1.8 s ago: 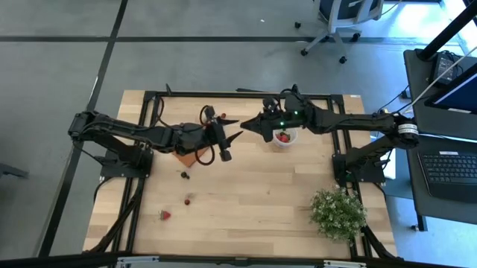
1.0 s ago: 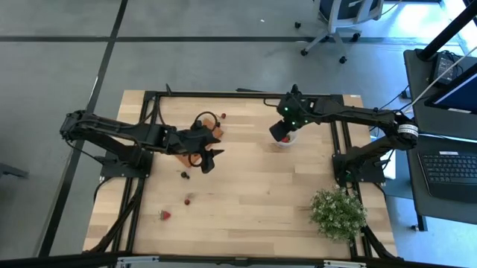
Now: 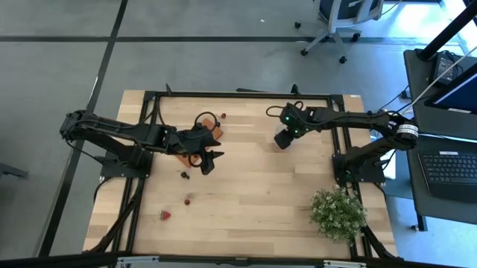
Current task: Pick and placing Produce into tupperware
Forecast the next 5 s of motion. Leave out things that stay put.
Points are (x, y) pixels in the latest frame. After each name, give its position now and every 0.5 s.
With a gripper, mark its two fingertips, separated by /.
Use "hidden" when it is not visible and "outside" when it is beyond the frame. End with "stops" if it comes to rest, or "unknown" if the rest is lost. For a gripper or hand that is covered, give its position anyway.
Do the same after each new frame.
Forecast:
dark red cherry: (187, 202) (187, 202) (187, 202) (187, 202) hidden hidden hidden hidden hidden (240, 132) (242, 128)
robot's left gripper: (221, 145)/(224, 152) (219, 149)/(222, 160) (204, 165)/(208, 176) (193, 183)/(199, 193) (186, 196)/(193, 205) (184, 200)/(191, 209) (185, 202)/(190, 207) (188, 202)/(190, 204) (205, 184)/(205, 184) (242, 140)/(242, 141) (245, 126)/(245, 127)
robot's right gripper: (282, 137)/(286, 134) (279, 137)/(286, 131) (267, 122)/(274, 115) (265, 119)/(271, 112) (265, 119)/(271, 112) (265, 119)/(271, 112) (265, 119)/(271, 112) (265, 119)/(271, 112) (264, 120)/(271, 114) (255, 126)/(260, 122) (244, 126)/(247, 121)

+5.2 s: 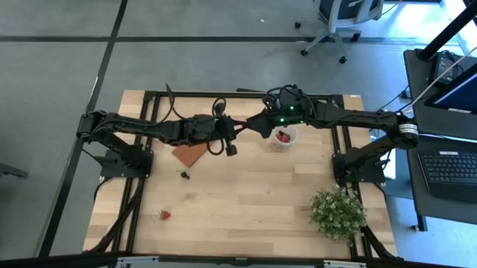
robot's left gripper: (247, 124)/(248, 125) (248, 121)/(249, 123) (248, 121)/(249, 122) (247, 122)/(249, 130) (234, 143)/(237, 151) (229, 169)/(231, 177) (228, 171)/(230, 179) (228, 171)/(229, 179) (228, 171)/(229, 179) (216, 175)/(219, 182) (178, 189)/(183, 196)
robot's right gripper: (243, 125)/(247, 121) (244, 124)/(246, 121) (245, 124)/(246, 122) (247, 123)/(248, 121) (271, 126)/(273, 124) (284, 131)/(286, 129) (284, 134)/(286, 132) stops

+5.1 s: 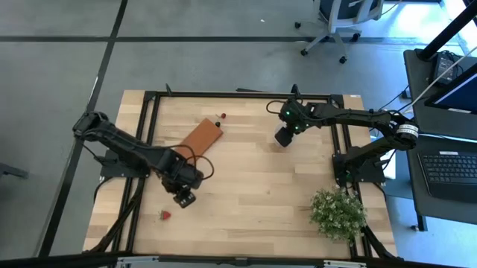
robot's left gripper: (176, 195)/(181, 201) (168, 204)/(173, 212) (164, 210)/(168, 217) (164, 213)/(167, 220) (164, 214)/(167, 221) (165, 214)/(167, 220) (166, 216)/(168, 222) (164, 216)/(167, 224) (162, 217)/(164, 226) (162, 214)/(164, 222) (162, 216)/(164, 222)

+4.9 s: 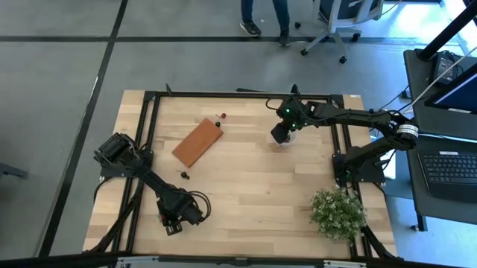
robot's left gripper: (162, 216)/(164, 222) (166, 214)/(168, 221) (196, 181)/(199, 187) (224, 131)/(227, 137) (237, 120)/(240, 126) (239, 119)/(241, 125) (239, 118)/(242, 125) (240, 115)/(243, 122) stops
robot's right gripper: (275, 130)/(280, 125) (275, 130)/(280, 125) (267, 130)/(271, 127) (250, 131)/(253, 129) (244, 127)/(246, 124) (243, 121)/(245, 119) (241, 123)/(244, 118) (241, 121)/(244, 116) (234, 123)/(237, 118) stops

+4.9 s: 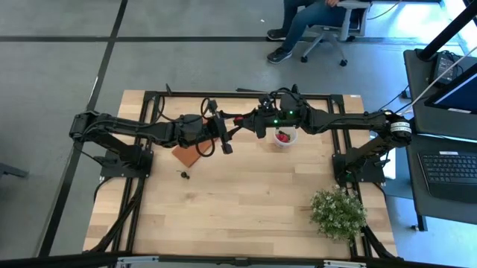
red strawberry: (238, 121) (246, 122) (253, 123) hidden hidden hidden hidden (281, 138) stops
robot's left gripper: (242, 115)/(244, 123) (241, 116)/(245, 126) (235, 124)/(240, 136) (228, 135)/(233, 146) (228, 135)/(234, 146) (228, 135)/(234, 146) (216, 148)/(220, 159) (183, 161)/(184, 173) (186, 167)/(185, 179) (185, 169)/(185, 180) (186, 172)/(185, 181)
robot's right gripper: (235, 122)/(236, 119) (235, 123)/(236, 119) (246, 126)/(249, 122) (273, 131)/(278, 126) (282, 136)/(286, 132) (280, 137)/(286, 132) (278, 134)/(285, 127) (270, 124)/(277, 118) stops

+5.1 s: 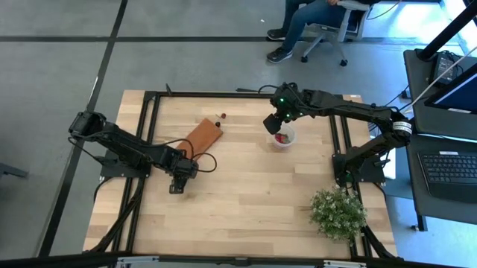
robot's left gripper: (186, 172)/(185, 181) (185, 174)/(185, 180) (185, 175)/(185, 179) (189, 172)/(189, 176) (209, 141)/(210, 146) (227, 123)/(228, 128) (233, 116)/(235, 122) (236, 116)/(238, 122) (238, 117)/(239, 123) (240, 119)/(241, 126) (232, 126)/(233, 132)
robot's right gripper: (267, 122)/(274, 116) (267, 122)/(274, 116) (267, 122)/(274, 116) (267, 122)/(274, 117) (253, 125)/(259, 120) (235, 122)/(237, 117) (233, 123)/(234, 118) (233, 125)/(232, 119) (233, 127)/(232, 121) (233, 127)/(232, 124) (238, 128)/(240, 125)

